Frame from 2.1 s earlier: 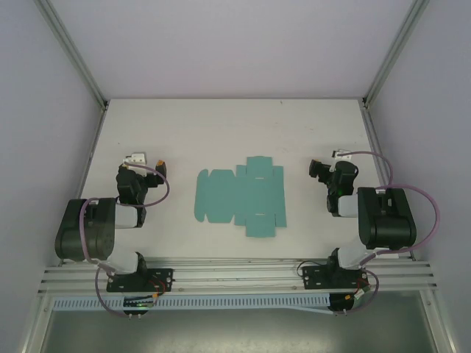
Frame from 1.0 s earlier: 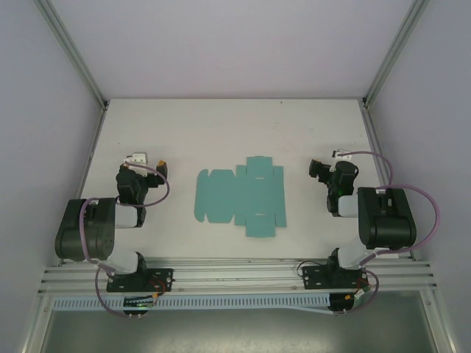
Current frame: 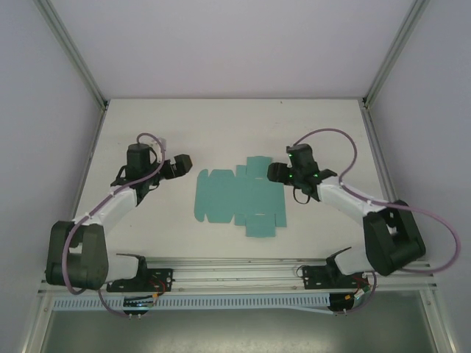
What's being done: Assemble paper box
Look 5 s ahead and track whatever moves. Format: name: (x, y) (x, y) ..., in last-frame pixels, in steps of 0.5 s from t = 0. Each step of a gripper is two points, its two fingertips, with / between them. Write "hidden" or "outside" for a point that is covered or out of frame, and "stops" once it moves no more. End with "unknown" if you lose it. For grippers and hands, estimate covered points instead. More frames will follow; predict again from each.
teal paper box blank: (242, 196) (242, 195) (242, 190) (241, 185) (241, 182) (242, 175) (246, 152) (252, 135) (251, 133) (246, 135) (245, 139)
robot's left gripper: (169, 163)/(189, 158) (187, 176)/(206, 171) (195, 188)/(215, 183) (203, 183)/(220, 178) (210, 168)/(222, 165) (218, 165)/(218, 165) (221, 142)/(221, 142) (220, 132)/(221, 132) (219, 131)/(219, 131) (221, 133)/(221, 133) (225, 136)/(226, 136)
robot's right gripper: (270, 168)/(286, 169) (266, 179)/(277, 181) (267, 176)/(277, 178) (267, 174)/(276, 176) (266, 173)/(274, 175) (264, 172)/(276, 174) (290, 148)/(309, 153) (284, 148)/(291, 149) (288, 148)/(288, 147) (276, 148)/(276, 148) (272, 147)/(272, 147)

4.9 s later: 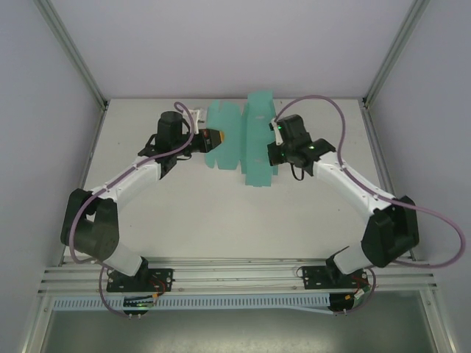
teal paper box blank: (244, 138) (249, 151) (252, 170) (249, 177) (247, 176) (245, 176) (241, 183) stops
robot's left gripper: (224, 134)/(224, 134) (226, 144)/(227, 144) (210, 189)/(224, 183) (194, 168)/(214, 162) (209, 141)/(226, 135) (220, 146)/(234, 140) (224, 151)/(237, 146) (227, 151)/(234, 147) (229, 152)/(230, 152) (211, 157)/(224, 153) (184, 177)/(200, 171)
robot's right gripper: (272, 146)/(272, 146) (275, 147)/(275, 147) (270, 146)/(270, 146) (258, 145)/(258, 145) (254, 142)/(254, 142) (254, 146)/(254, 146) (252, 150)/(252, 150) (251, 154)/(251, 154) (252, 155)/(252, 155) (252, 157)/(252, 157) (258, 156)/(258, 156)

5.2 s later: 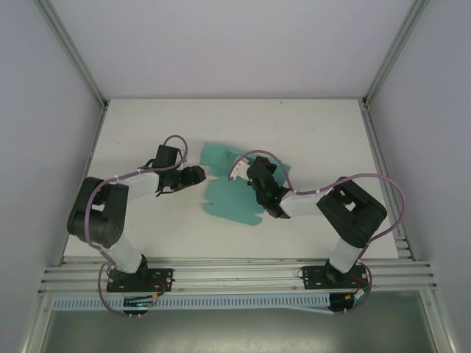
teal paper box blank: (241, 182) (242, 183) (243, 183) (243, 184) (242, 185) (244, 184) (246, 182) (249, 181) (249, 190) (252, 185) (252, 181)
robot's left gripper: (190, 180)/(203, 175) (205, 171)/(218, 167) (220, 172)/(228, 171) (214, 171)/(230, 169) (182, 164)/(204, 161) (180, 152)/(198, 146) (208, 159)/(216, 159) (216, 163)/(224, 166) (216, 166)/(224, 170) (216, 168)/(225, 173) (208, 156)/(218, 159)
robot's right gripper: (258, 156)/(258, 156) (257, 156)/(257, 156) (260, 156)/(260, 156) (261, 156)/(261, 156) (260, 157)/(260, 157) (256, 155)/(256, 155) (255, 153)/(255, 153) (255, 153)/(255, 153) (256, 160)/(256, 160) (259, 157)/(259, 157) (262, 146)/(262, 146)

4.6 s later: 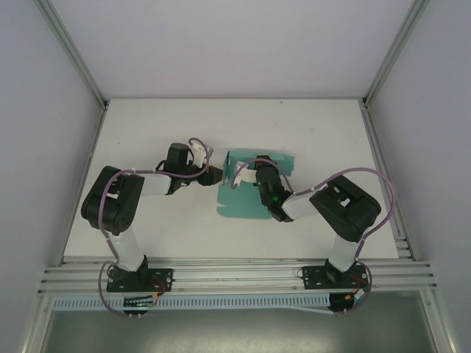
teal paper box blank: (252, 183) (252, 180) (252, 177) (252, 177) (252, 177) (248, 175) (244, 173) (244, 169) (243, 168) (240, 165) (239, 165)
robot's left gripper: (215, 167)/(224, 171) (207, 156)/(218, 159) (214, 158)/(223, 161) (224, 159)/(232, 164) (226, 156)/(236, 161) (230, 156)/(231, 157) (228, 154)/(229, 155) (231, 150)/(232, 151) (234, 152)/(235, 152) (233, 146)/(234, 146) (229, 147)/(230, 147)
robot's right gripper: (260, 153)/(260, 153) (262, 145)/(262, 145) (259, 148)/(259, 148) (258, 149)/(258, 149) (258, 150)/(258, 150) (256, 152)/(256, 152) (257, 157)/(268, 140) (270, 149)/(295, 137) (269, 155)/(278, 151) (270, 151)/(271, 150) (269, 152)/(269, 151)

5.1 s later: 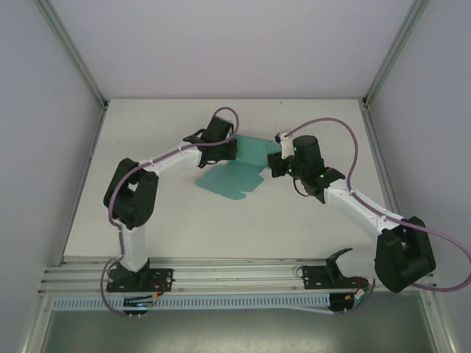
teal paper box blank: (239, 165) (235, 167) (232, 168) (228, 169) (227, 172) (231, 170) stops
robot's left gripper: (229, 148)/(230, 148) (226, 149)/(227, 149) (217, 148)/(218, 148) (216, 149)/(217, 149) (215, 152)/(216, 152) (219, 147)/(220, 147) stops
robot's right gripper: (269, 152)/(269, 152) (268, 153)/(272, 151) (265, 138)/(289, 130) (260, 134)/(283, 127) (256, 142)/(278, 134) (268, 148)/(291, 141) (271, 147)/(291, 144) (275, 133)/(295, 129) (256, 148)/(276, 142) (260, 139)/(285, 138) (271, 166)/(296, 161)

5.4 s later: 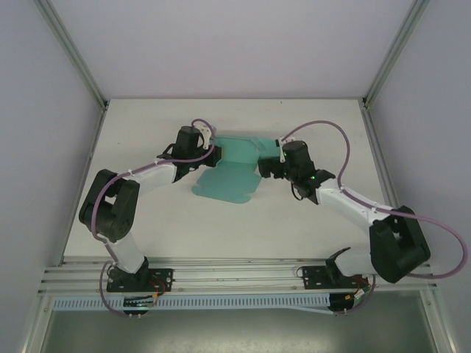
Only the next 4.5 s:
teal paper box blank: (233, 167) (233, 167) (234, 164) (232, 165) (230, 166) (228, 165) (236, 163) (241, 161) stops
robot's right gripper: (263, 159)/(287, 153) (254, 152)/(279, 145) (293, 138)/(320, 137) (272, 152)/(289, 151) (248, 152)/(259, 148) (239, 150)/(251, 145) (255, 144)/(256, 144) (260, 139)/(261, 139) stops

